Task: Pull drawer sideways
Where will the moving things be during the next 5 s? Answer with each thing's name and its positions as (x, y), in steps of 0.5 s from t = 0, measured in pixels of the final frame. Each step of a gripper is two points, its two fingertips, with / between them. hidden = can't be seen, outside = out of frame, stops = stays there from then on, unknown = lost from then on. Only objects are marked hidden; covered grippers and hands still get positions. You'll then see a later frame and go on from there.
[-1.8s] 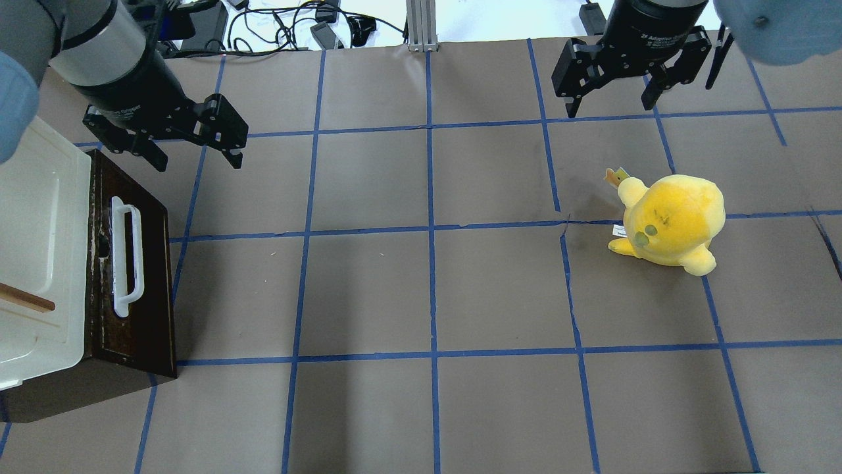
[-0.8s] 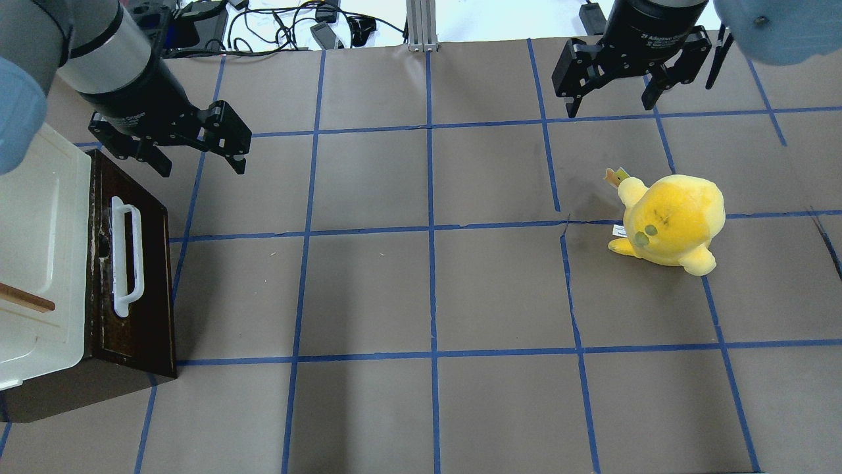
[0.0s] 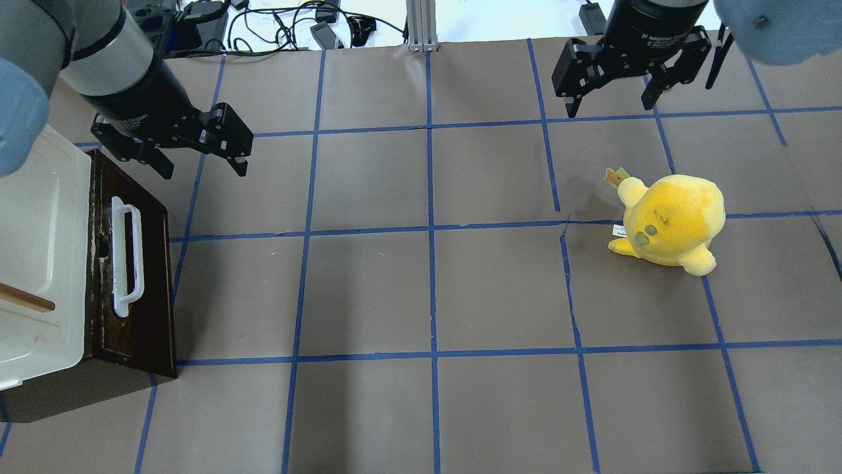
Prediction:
robot's left gripper: (176, 174)/(243, 170) (175, 176)/(242, 173) (173, 173)/(240, 170) (174, 168)/(241, 163) (153, 184)/(222, 179) (179, 207)/(239, 199) (160, 225)/(218, 221) (147, 223)/(203, 226) (134, 219)/(186, 225) (131, 225)/(178, 231) (123, 241)/(170, 244)

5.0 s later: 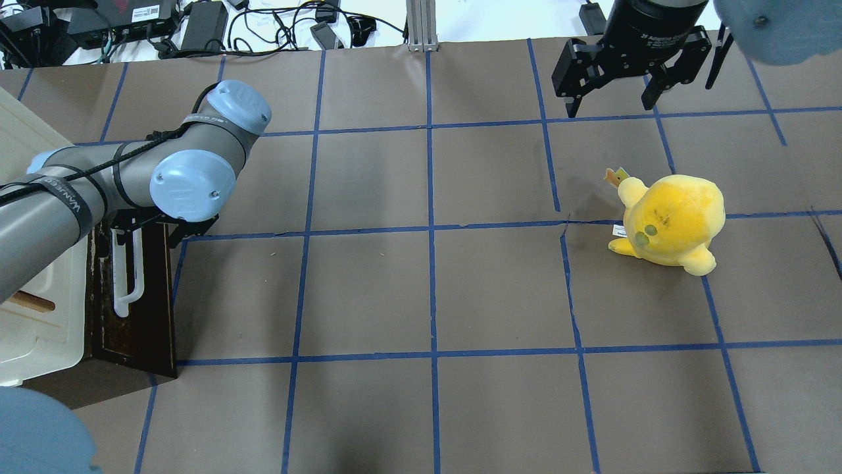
robot's left gripper: (123, 241)/(170, 244) (124, 243)/(170, 246) (129, 248)/(168, 249) (127, 252)/(164, 254) (128, 254)/(160, 255) (124, 256)/(156, 258) (130, 257)/(150, 258) (132, 255)/(143, 255) (131, 252)/(142, 253) (134, 253)/(145, 254) (142, 254)/(152, 254)

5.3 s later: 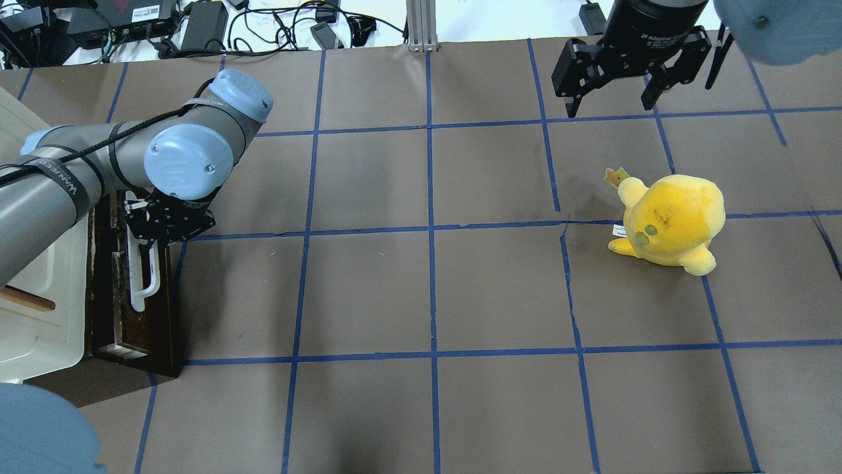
wooden drawer with white handle: (88, 261) (94, 260) (101, 259) (110, 259) (119, 258) (129, 256) (137, 255) (144, 254) (151, 252) stops
robot's left gripper: (145, 252)/(155, 253) (152, 252)/(163, 252) (159, 247)/(171, 247) (166, 244)/(178, 244) (179, 240)/(191, 240) (188, 236)/(200, 236) (199, 236)/(210, 236) (209, 235)/(220, 234) (216, 232)/(228, 232) (222, 229)/(234, 229) (222, 224)/(251, 222)

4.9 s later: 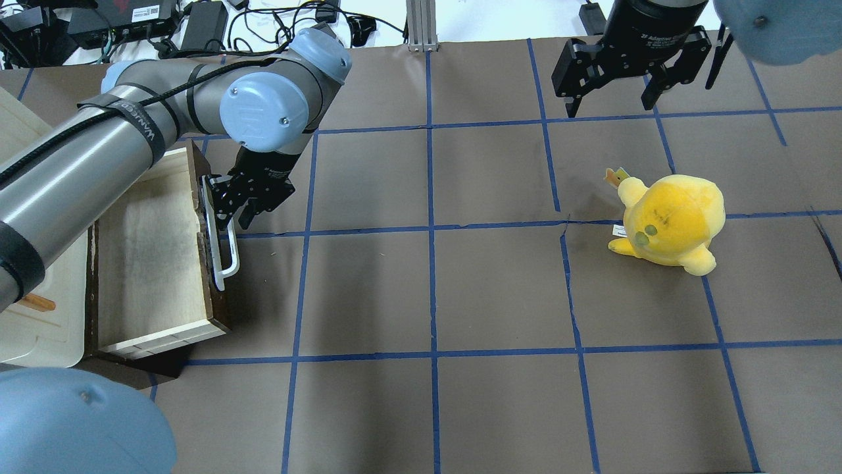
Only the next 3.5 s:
robot's left gripper: (222, 227)/(241, 225) (232, 212)/(286, 202) (242, 168)/(304, 161) (225, 146)/(290, 135) (194, 134)/(261, 121) (169, 132)/(235, 124) stops

